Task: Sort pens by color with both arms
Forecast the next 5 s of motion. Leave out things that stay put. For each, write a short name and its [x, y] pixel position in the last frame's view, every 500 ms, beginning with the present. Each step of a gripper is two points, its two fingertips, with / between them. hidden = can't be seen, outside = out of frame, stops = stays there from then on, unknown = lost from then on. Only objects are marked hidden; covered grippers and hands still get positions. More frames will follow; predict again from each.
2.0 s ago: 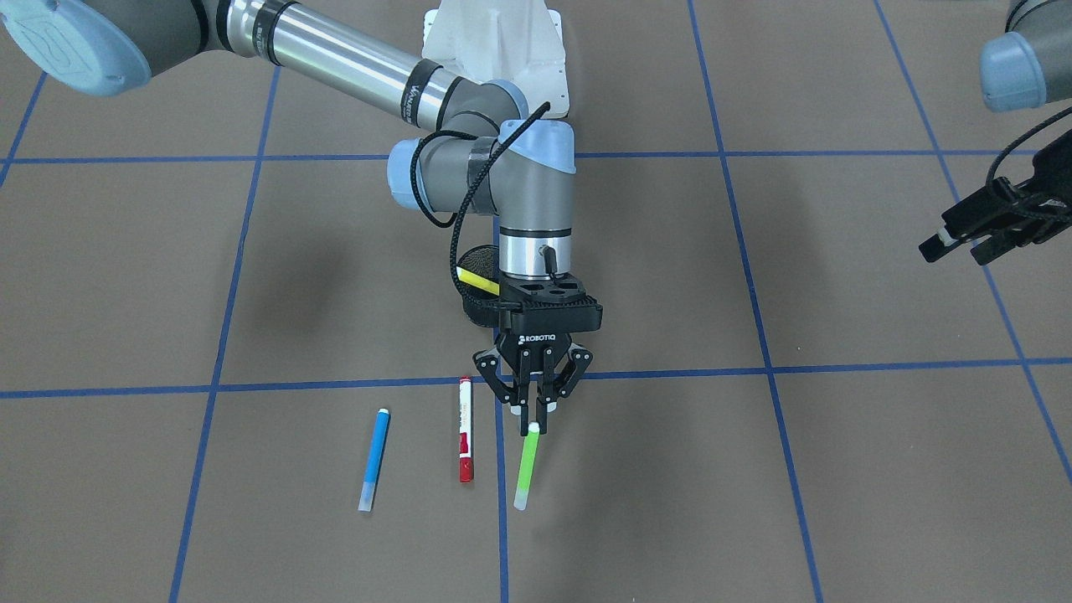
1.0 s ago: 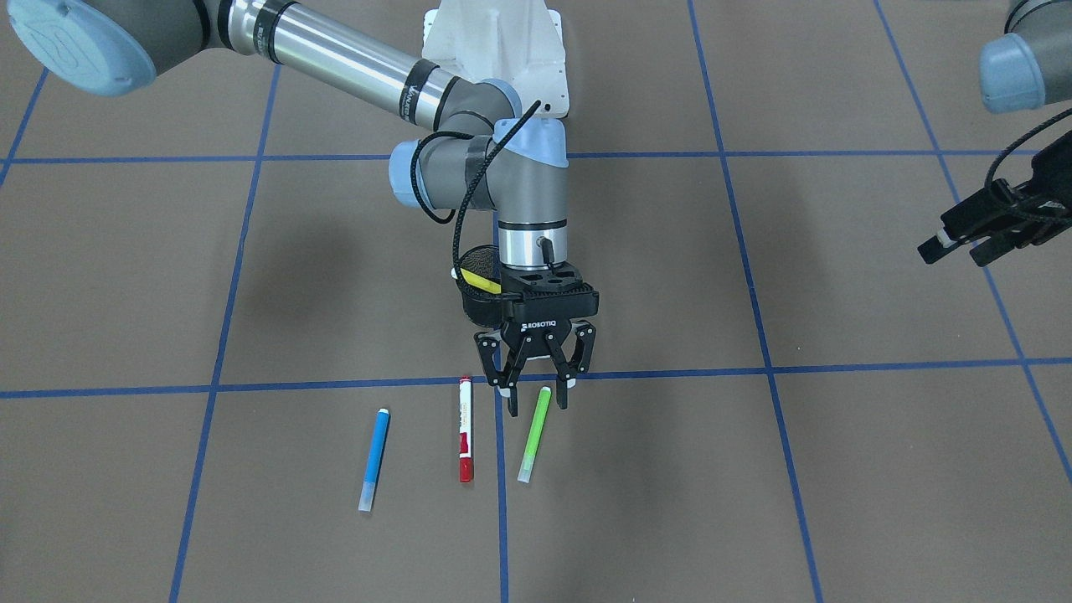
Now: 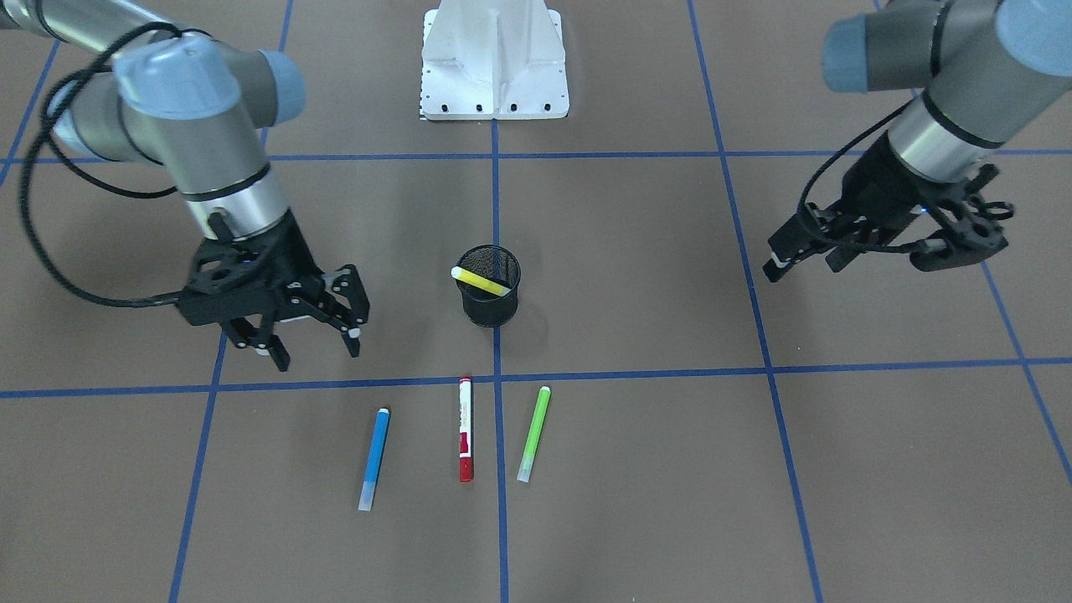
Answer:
yellow marker pen: [482, 283] [482, 283] [482, 283] [482, 283] [482, 283] [482, 283] [482, 283] [482, 283] [479, 282] [487, 291] [495, 301]
robot's left gripper: [829, 268]/[771, 277] [686, 227]/[621, 245] [556, 228]/[502, 264] [485, 240]/[438, 285] [472, 247]/[424, 290] [474, 259]/[433, 295] [470, 259]/[439, 287] [463, 267]/[451, 278] [457, 265]/[448, 272] [450, 236]/[440, 243] [472, 213]/[459, 219]
robot's right gripper: [357, 354]/[294, 367] [162, 334]/[85, 348] [89, 327]/[12, 339] [60, 337]/outside [55, 339]/outside stops

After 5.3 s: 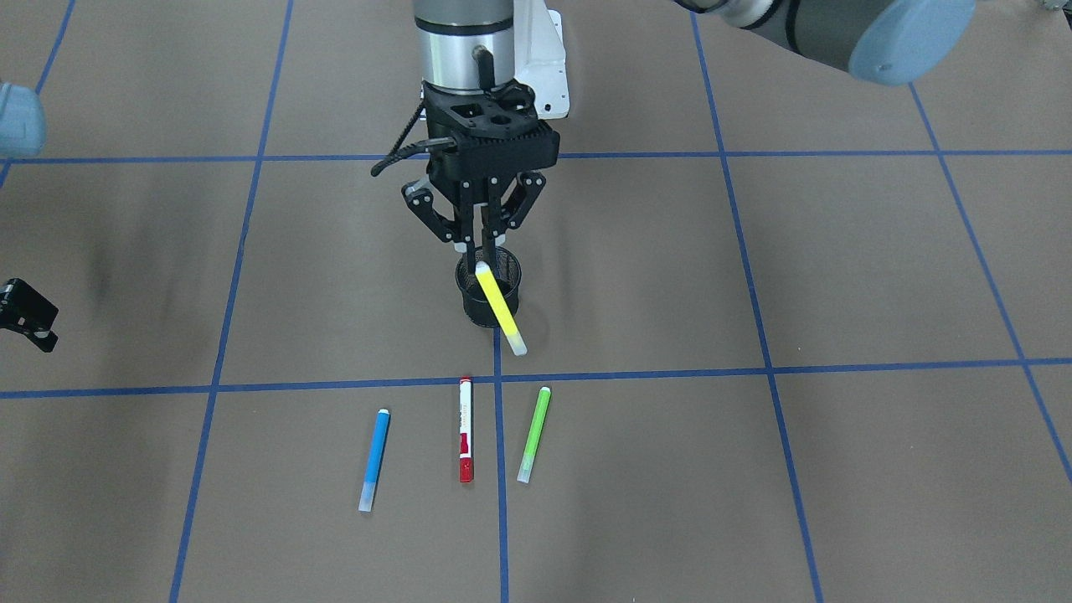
yellow marker pen: [501, 308] [550, 427] [587, 503] [600, 489] [611, 474] [602, 458] [593, 441] stops
robot's left gripper: [489, 268]/[474, 271] [541, 375]/[526, 375] [610, 472]/[596, 470] [641, 457]/[628, 454] [616, 431]/[605, 428] [605, 413]/[594, 410] [616, 406]/[587, 397] [627, 382]/[563, 366] [680, 379]/[611, 367] [855, 370]/[780, 356] [1020, 345]/[939, 328]
robot's right gripper: [49, 345]/outside [48, 350]/outside [50, 354]/outside [53, 354]/outside [54, 353]/outside [55, 353]/outside [55, 353]/outside [55, 353]/outside [62, 354]/outside [65, 354]/outside [36, 363]/outside

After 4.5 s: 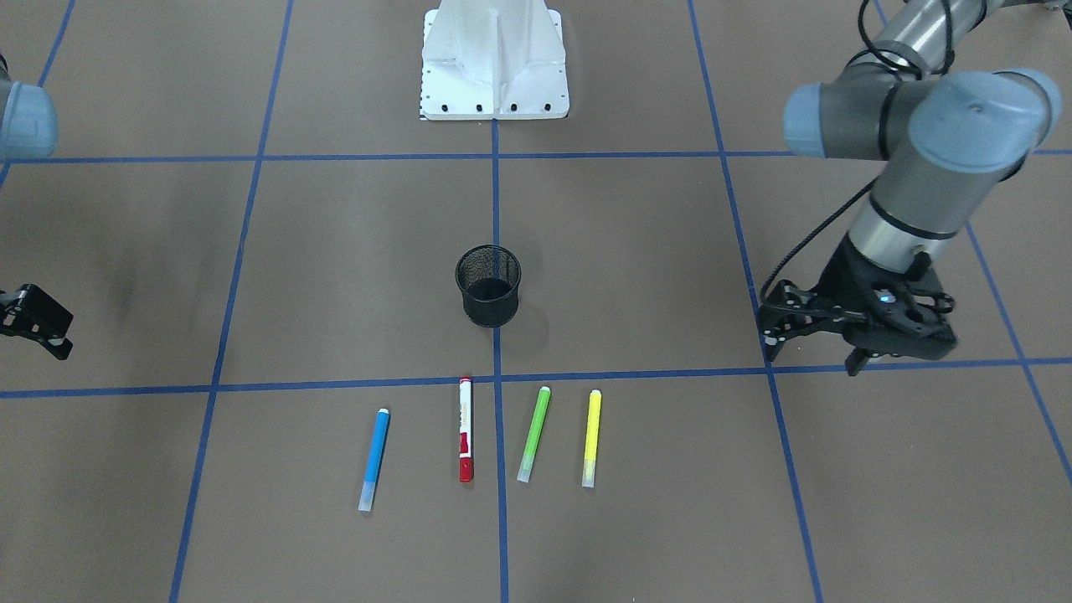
robot's left gripper: [846, 371]/[771, 357] [1013, 347]/[933, 330] outside/[1017, 288] outside/[1031, 265] outside/[1035, 261] outside/[1035, 251] outside/[1035, 242] outside/[1035, 239] stops
robot's right gripper: [65, 353]/outside [38, 363]/outside outside outside outside outside stops

